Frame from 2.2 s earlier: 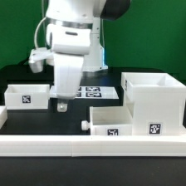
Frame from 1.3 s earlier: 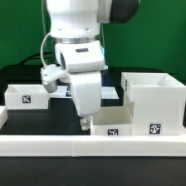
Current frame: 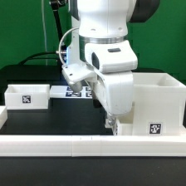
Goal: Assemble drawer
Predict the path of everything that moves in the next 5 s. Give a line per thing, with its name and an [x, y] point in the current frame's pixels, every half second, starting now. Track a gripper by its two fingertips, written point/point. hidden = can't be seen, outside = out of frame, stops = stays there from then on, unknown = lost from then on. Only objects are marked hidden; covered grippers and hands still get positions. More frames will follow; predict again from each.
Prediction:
white drawer with knob: [134, 123] [145, 123] [141, 124] stops
gripper: [107, 122]/[97, 108] [119, 122]/[108, 107] [105, 123]/[96, 108] [74, 98]/[70, 89] [64, 94]/[62, 86] [29, 82]/[36, 78] [16, 79]/[27, 76] [9, 77]/[34, 77] [10, 79]/[38, 79] [24, 83]/[51, 80] [25, 84]/[52, 81]

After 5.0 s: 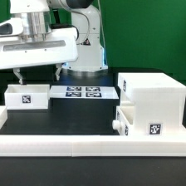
white drawer with knob: [27, 97] [27, 97] [27, 97] [27, 97] [26, 98] [32, 91] [42, 83] [44, 86] [53, 91] [64, 95] [78, 100]
gripper: [25, 84]/[52, 81] [29, 92]/[54, 90] [31, 99]/[55, 97] [41, 100]/[48, 99] [43, 100]/[45, 99] [52, 90]/[53, 90] [63, 83]/[64, 83] [64, 84]/[65, 84] [73, 91]/[74, 90] [77, 93]/[78, 92] [86, 96]/[86, 95]

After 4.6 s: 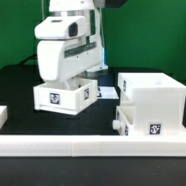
white drawer with knob: [66, 96] [81, 101] [85, 101] [93, 102] [98, 104] [102, 105] [105, 106] [106, 107] [109, 107] [113, 107] [114, 107]
gripper: [76, 93]/[77, 93] [85, 96]/[86, 95] [84, 97]/[84, 97] [85, 98]/[85, 97] [90, 100]/[90, 99] [96, 100]/[95, 99] [98, 102]/[97, 101] [98, 102]/[98, 102] [101, 102]/[101, 102] [102, 102]/[102, 102] [108, 102]/[107, 102]

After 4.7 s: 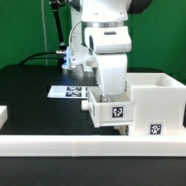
white drawer with knob: [114, 107] [115, 107] [116, 107] [118, 107] [118, 107] [121, 107] [127, 107] [133, 107] [137, 107] [141, 107] [144, 106]
gripper: [105, 102]/[105, 102] [108, 102]/[107, 102] [109, 92]/[105, 84] [84, 86]/[80, 77] [87, 102]/[82, 91] [95, 103]/[93, 92] [104, 102]/[101, 91] [105, 103]/[102, 92] [119, 104]/[112, 92] [108, 105]/[103, 92] [85, 89]/[83, 81]

